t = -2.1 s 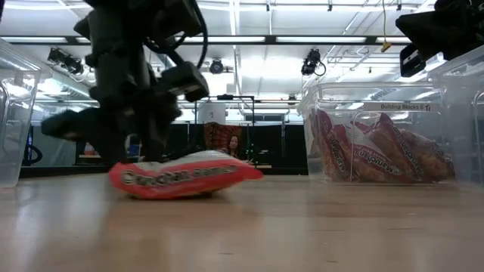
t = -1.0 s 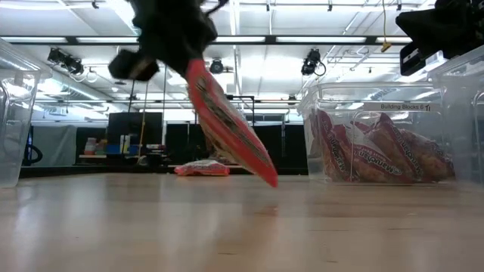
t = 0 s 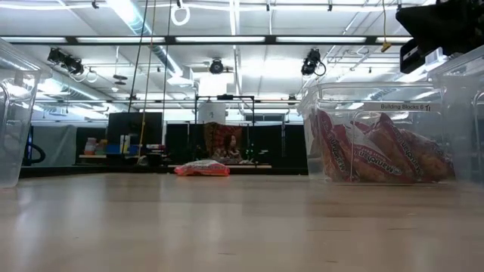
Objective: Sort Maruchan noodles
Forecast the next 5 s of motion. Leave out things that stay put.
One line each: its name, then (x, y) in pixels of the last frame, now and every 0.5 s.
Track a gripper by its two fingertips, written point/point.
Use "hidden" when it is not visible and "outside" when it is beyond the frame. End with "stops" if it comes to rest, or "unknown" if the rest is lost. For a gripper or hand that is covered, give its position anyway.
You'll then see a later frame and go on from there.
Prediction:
red Maruchan ramen packet: hidden hidden (3, 122) (3, 126) (6, 133) (10, 142) stops
clear plastic bin: (12, 115) (12, 115) (17, 114) (22, 112) stops
robot's left gripper: outside outside outside outside outside outside (113, 34)/(111, 31) (193, 79)/(198, 77) (179, 144)/(195, 141) (171, 165)/(188, 160) (173, 172)/(188, 165)

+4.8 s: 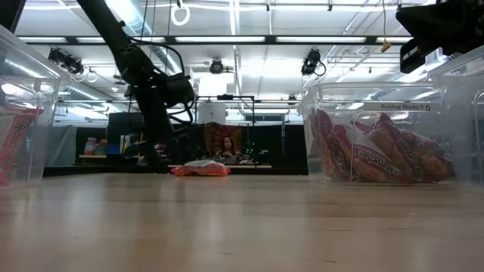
red Maruchan ramen packet: (201, 168) (202, 168) (213, 156) (170, 114) (87, 57) (3, 0) (3, 54) (4, 107) (4, 129) stops
robot's left gripper: (169, 172)/(185, 166) (176, 174)/(187, 168) (192, 162)/(192, 162) (218, 55)/(218, 55) outside outside outside outside outside outside outside

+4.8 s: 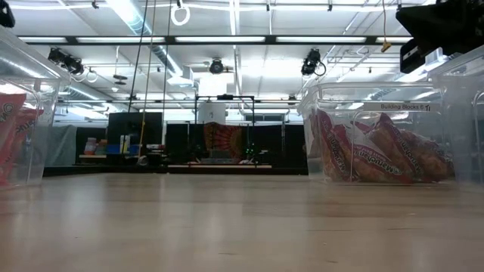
robot's left gripper: outside outside outside (186, 14)/outside (214, 21)/outside (195, 14)/outside outside outside outside outside outside

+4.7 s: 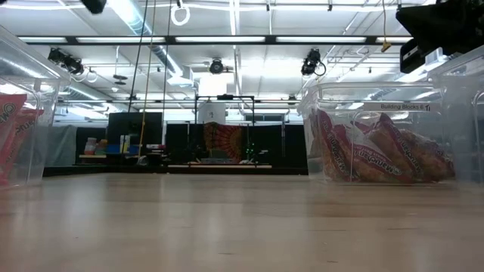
robot's left gripper: outside outside (103, 4)/(103, 4) (105, 13)/(104, 11) (107, 18)/(104, 13) stops
robot's right gripper: (400, 14)/(397, 17) (400, 14)/(397, 17) (400, 14)/(397, 17) (400, 14)/(397, 17) (400, 14)/(397, 17) (400, 14)/(397, 17) (400, 14)/(397, 17) (400, 14)/(397, 17) (370, 9)/(369, 12) (334, 61)/(335, 62) (332, 125)/(336, 126)

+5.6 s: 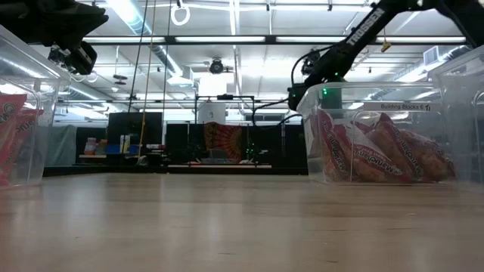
red Maruchan ramen packet: hidden hidden hidden (271, 93) (235, 42) (231, 32) (226, 22) (223, 22) (221, 25) stops
robot's left gripper: (107, 18)/(104, 13) (107, 18)/(104, 13) (107, 18)/(104, 13) outside outside outside (200, 5)/outside (212, 11)/outside (215, 10)/outside (205, 6)/outside outside
robot's right gripper: (327, 164)/(340, 160) (335, 173)/(342, 170) (318, 142)/(319, 142) (272, 66)/(272, 66) (238, 11)/(238, 11) outside outside outside outside outside outside

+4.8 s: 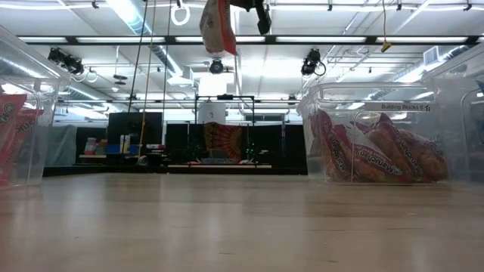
robot's left gripper: outside (207, 21)/(225, 1) (208, 17)/(213, 12) outside outside outside outside outside outside outside outside
robot's right gripper: outside outside outside outside outside outside/(241, 1) outside outside outside (249, 17)/(261, 34) (340, 94)/(358, 93)

